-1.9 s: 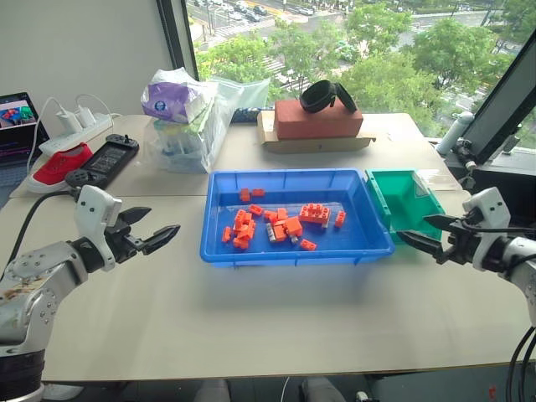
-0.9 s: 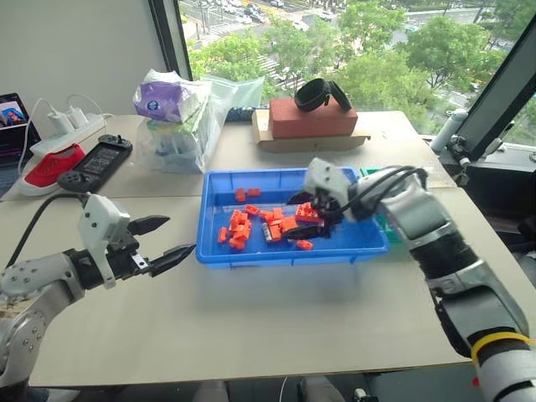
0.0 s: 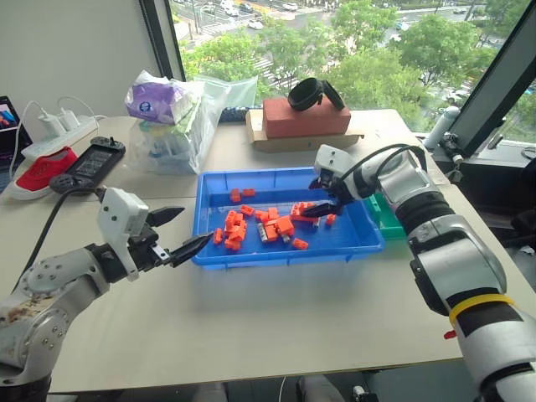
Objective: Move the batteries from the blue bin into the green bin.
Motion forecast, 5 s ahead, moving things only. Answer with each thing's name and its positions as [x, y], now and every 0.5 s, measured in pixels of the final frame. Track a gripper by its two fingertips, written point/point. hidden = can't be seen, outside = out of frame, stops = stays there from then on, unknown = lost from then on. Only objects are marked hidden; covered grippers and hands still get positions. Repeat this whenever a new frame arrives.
large orange brick: [305, 212] [303, 210] [270, 186] [250, 195] [243, 199] [243, 199] [244, 199] stops
silver battery: [317, 218] [314, 218] [311, 218] [313, 218] [310, 217] [310, 217] [311, 216] [313, 197] [357, 189] [384, 210] [395, 215]
left gripper: [185, 209]/[214, 233] [202, 206]/[228, 232] [204, 203]/[230, 229] [202, 205]/[229, 231] [211, 201]/[238, 228] [212, 205]/[238, 231] [210, 208]/[235, 234] [211, 209]/[236, 234] [226, 197]/[251, 224] [228, 194]/[253, 221] [209, 202]/[233, 229]
right gripper: [308, 188]/[301, 214] [310, 201]/[304, 216] [278, 181]/[273, 195] [280, 180]/[271, 194] [299, 198]/[294, 223] [308, 206]/[303, 228] [311, 209]/[308, 224] [315, 188]/[309, 206] [360, 182]/[352, 197] [370, 180]/[363, 202] [312, 176]/[313, 208]

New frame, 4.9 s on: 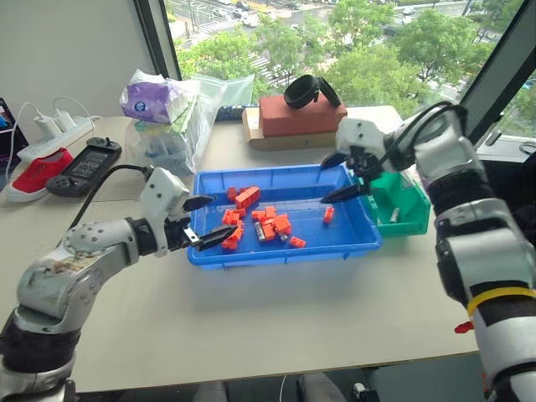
large orange brick: [247, 198] [250, 197] [251, 197] [251, 197] [251, 197] [251, 197] [255, 197] [256, 197] [256, 197] [260, 196] [251, 196]
square orange brick: [282, 224] [285, 224] [285, 224] [296, 207] [317, 187] [329, 196] [333, 197] [333, 197] [333, 197] [337, 199] [327, 196]
small orange brick: [269, 232] [271, 231] [272, 231] [272, 231] [272, 231] [273, 231] [276, 231] [276, 232] [276, 240] [280, 241] [273, 241]
silver battery: [394, 215] [399, 216] [399, 217] [399, 217] [398, 217] [400, 218] [404, 219] [405, 219] [405, 219] [410, 221] [400, 216]
silver battery: [281, 232] [284, 232] [284, 232] [284, 231] [284, 230] [284, 231] [287, 231] [289, 230] [287, 230] [327, 155] [389, 173]
left gripper: [214, 199]/[238, 226] [188, 216]/[213, 243] [199, 217]/[223, 244] [206, 216]/[230, 245] [206, 214]/[230, 243] [203, 212]/[228, 240] [199, 206]/[224, 233] [200, 204]/[224, 231] [200, 203]/[225, 229] stops
right gripper: [320, 168]/[320, 201] [281, 207]/[285, 237] [282, 212]/[283, 234] [293, 198]/[290, 214] [310, 174]/[303, 191] [303, 194]/[292, 210] [292, 217]/[273, 231] [296, 221]/[278, 232] [294, 227]/[286, 233] [334, 154]/[323, 162] [394, 173]/[386, 180]

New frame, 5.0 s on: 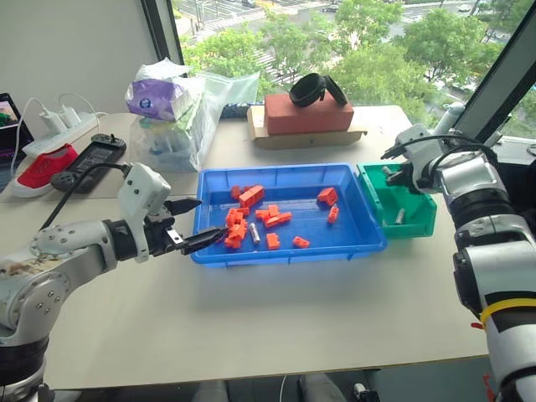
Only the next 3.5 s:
silver battery: [389, 173] [375, 197] [389, 199] [385, 198] [389, 199] [389, 199] [383, 197] [381, 197]
silver battery: [255, 233] [252, 233] [262, 231] [260, 231] [295, 176] [350, 140] [384, 184] [393, 198]
left gripper: [203, 202]/[229, 229] [182, 203]/[209, 228] [161, 206]/[189, 232] [167, 203]/[195, 230] [175, 202]/[202, 228] [182, 193]/[209, 218] [182, 193]/[210, 217] [171, 182]/[202, 209]
right gripper: [394, 173]/[386, 180] [366, 150]/[347, 164] [268, 219]/[254, 238] [266, 225]/[250, 240] [300, 171]/[289, 182] [355, 137]/[347, 144] [393, 166]/[378, 179] [392, 138]/[365, 154]

